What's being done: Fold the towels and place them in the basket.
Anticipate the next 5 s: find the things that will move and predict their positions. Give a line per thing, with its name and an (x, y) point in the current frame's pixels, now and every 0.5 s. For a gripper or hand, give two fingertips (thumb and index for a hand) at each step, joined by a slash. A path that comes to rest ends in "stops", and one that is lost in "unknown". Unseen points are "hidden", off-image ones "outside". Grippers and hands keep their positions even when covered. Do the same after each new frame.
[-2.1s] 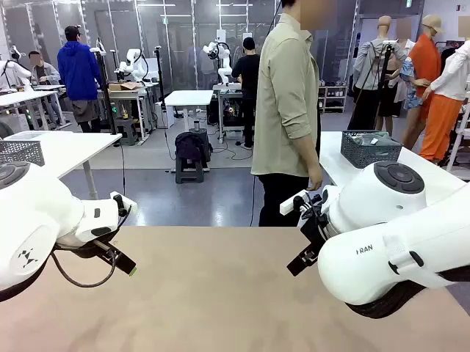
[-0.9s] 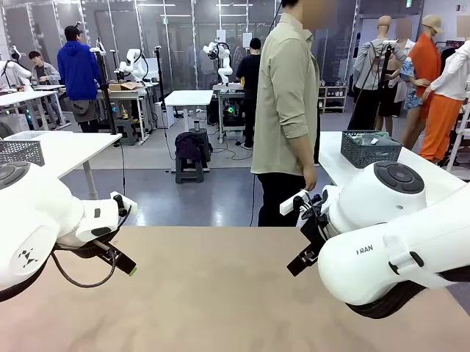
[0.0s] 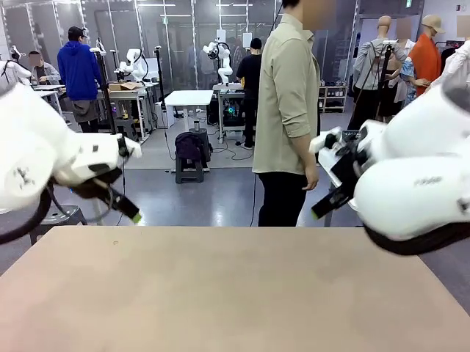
hand on the left: (314, 186)/(303, 189) (317, 186)/(306, 189) (318, 186)/(308, 189) (318, 185)/(307, 189) (318, 185)/(307, 188) (317, 183)/(306, 187) (314, 179)/(303, 182) (320, 167)/(309, 171) (331, 162)/(322, 168) (380, 148)/(377, 156) (383, 143)/(382, 153)
robot's left gripper: (137, 222)/(115, 207) (120, 148)/(98, 135) (79, 112)/(59, 100) (40, 101)/(23, 92) (36, 103)/(19, 95) (36, 103)/(19, 95) (27, 93)/(10, 86) outside outside outside outside
robot's right gripper: (341, 200)/(314, 215) (382, 139)/(351, 157) (426, 105)/(390, 123) (468, 89)/(429, 104) (469, 91)/(430, 105) outside/(431, 103) outside/(445, 91) outside outside outside outside

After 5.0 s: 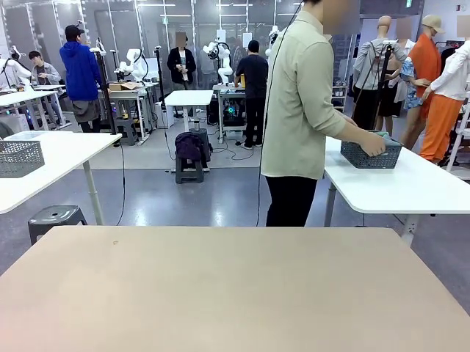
gray perforated basket: (371, 149) (361, 129) (371, 103) (373, 99) (376, 113) (383, 150) (421, 171) (435, 177) stops
light blue towel: (371, 144) (361, 125) (364, 106) (358, 116) (351, 139) (351, 139) (351, 139) (351, 139) (351, 139) (351, 139) (360, 133)
green towel: (369, 139) (359, 121) (360, 105) (350, 117) (339, 133) hidden (339, 133) stops
light blue towel: (374, 142) (362, 123) (363, 106) (357, 117) (350, 135) stops
hand on the left: (383, 143)/(382, 153) (372, 121)/(371, 131) (376, 98)/(378, 108) (381, 95)/(385, 103) (389, 103)/(391, 112) (372, 151)/(372, 159) (329, 183)/(325, 192) (284, 190)/(279, 199) (296, 187)/(291, 195) (305, 188)/(299, 196) (302, 184)/(296, 192)
hand on the right: (353, 125)/(358, 128) (345, 110)/(351, 112) (345, 93)/(351, 92) (348, 92)/(354, 91) (359, 98)/(366, 99) (374, 128)/(381, 129) (404, 147)/(413, 148) (406, 147)/(415, 145) (363, 137)/(369, 136) (352, 127)/(358, 127) (357, 114)/(363, 114)

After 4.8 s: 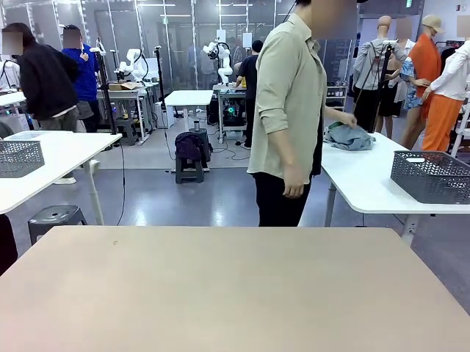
light blue towel: (351, 138) (374, 126) (253, 174) (238, 197) (230, 195) (221, 253) (216, 286) (214, 300) stops
hand on the left: (302, 190)/(295, 198) (302, 176)/(297, 184) (266, 150)/(258, 166) (213, 168)/(210, 177) (177, 152)/(173, 165) (158, 177)/(153, 192) (161, 228)/(152, 238) (178, 247)/(169, 255) (214, 215)/(209, 227) (255, 195)/(253, 207) (292, 168)/(290, 178)
hand on the right: (350, 126)/(355, 127) (368, 95)/(375, 94) (269, 144)/(277, 146) (270, 167)/(276, 171) (288, 160)/(292, 165) (286, 189)/(291, 196) (276, 231)/(283, 238) (283, 235)/(290, 242) (300, 197)/(307, 206) (294, 185)/(299, 192) outside

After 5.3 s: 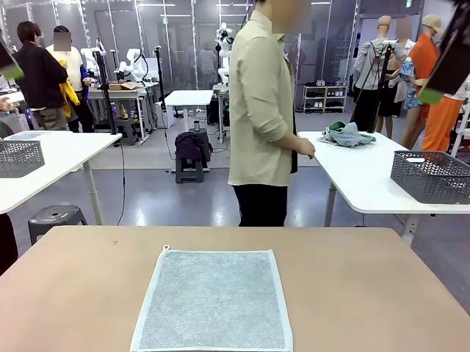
green towel: (339, 133) (339, 133) hidden hidden hidden hidden hidden hidden (345, 139) (346, 144) (347, 151)
hand on the left: (314, 150)/(311, 158) (323, 150)/(319, 156) (343, 151)/(336, 158) (333, 145)/(328, 151) (324, 139)/(320, 146) outside outside outside (365, 141)/(359, 149) (359, 144)/(352, 152) (348, 150)/(341, 157)
robot's left gripper: (14, 71)/outside (56, 116)/(62, 73) (58, 117)/(68, 76) (71, 129)/(81, 90) (120, 202)/(137, 168) (122, 284)/(143, 246) (112, 321)/(128, 279) (112, 324)/(127, 281) (117, 351)/(134, 307) outside/(151, 345) outside/(164, 350)
robot's right gripper: (446, 47)/(423, 96) (405, 84)/(413, 130) (401, 87)/(412, 131) (392, 95)/(403, 138) (339, 175)/(352, 213) (306, 257)/(319, 300) (300, 274)/(312, 319) (300, 275)/(311, 319) (290, 288)/(300, 332) (281, 318)/outside (276, 320)/outside

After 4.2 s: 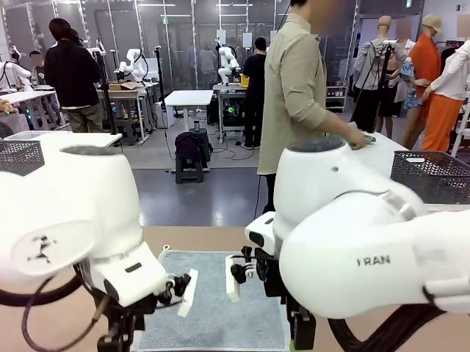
green towel: (345, 139) (346, 146) (347, 153) (348, 161) (349, 158) (351, 157) (351, 158) (351, 159) (350, 156) (346, 146) (343, 143)
hand on the left: (365, 141)/(359, 149) (354, 146)/(348, 154) (344, 152)/(337, 159) (333, 158)/(325, 164) (360, 154)/(353, 162) (378, 155)/(372, 163) (381, 161)/(374, 168) (379, 165)/(371, 171) (360, 162)/(354, 169) (338, 156)/(333, 163) (333, 152)/(327, 159)
hand on the right: outside outside outside (325, 136)/(330, 138) (325, 138)/(330, 140) (327, 140)/(332, 142) (331, 144)/(337, 146) (332, 147)/(338, 149) (333, 141)/(339, 144) (336, 125)/(343, 127) (338, 125)/(344, 128)
robot's left gripper: outside/(140, 329) outside/(159, 344) outside/(161, 348) outside/(157, 322) outside/(157, 330) outside/(156, 329) outside/(147, 325) outside/(143, 327) outside/(140, 331) stops
robot's right gripper: (286, 304)/(295, 349) (277, 320)/outside (278, 320)/outside (279, 318)/outside (279, 318)/outside (279, 318)/outside (285, 323)/outside (283, 328)/outside (283, 334)/outside (282, 338)/outside (281, 338)/outside

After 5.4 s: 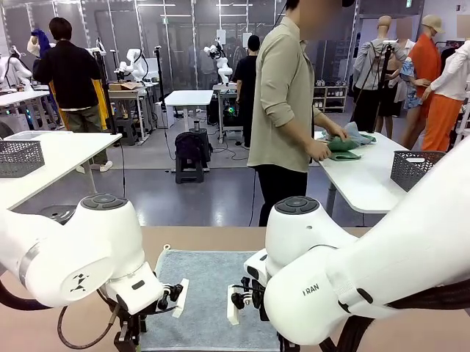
light blue towel: (214, 300) (214, 300) (214, 300) (214, 299) (214, 296) (214, 290) (213, 283) (213, 276) (213, 274) stops
green towel: (341, 148) (340, 153) (340, 153) (340, 153) (340, 153) (339, 152) (340, 151) (341, 150) hidden hidden (382, 191)
hand on the left: (330, 153)/(323, 161) (329, 161)/(322, 168) (339, 162)/(332, 170) (348, 157)/(341, 165) (355, 154)/(349, 161) (354, 154)/(348, 161) (355, 149)/(350, 156) (357, 144)/(352, 152) outside outside outside
hand on the right: (339, 136)/(345, 141) (340, 151)/(347, 156) (341, 153)/(347, 156) outside outside outside outside outside outside outside outside
robot's left gripper: outside/(142, 337) (140, 344)/(141, 342) (141, 344)/(142, 341) (141, 343)/(142, 341) (144, 327)/(145, 324) (145, 312)/(146, 309) (150, 285)/(150, 283) (151, 258)/(152, 256) (154, 252)/(154, 250) (155, 254)/(156, 252) (167, 251)/(167, 249)
robot's right gripper: (281, 343)/outside (280, 346)/(281, 351) (280, 347)/(280, 350) (280, 346)/(280, 349) (281, 333)/(282, 336) (279, 316)/(280, 319) (271, 291)/(271, 294) (269, 259)/(269, 262) (265, 251)/(266, 253) stops

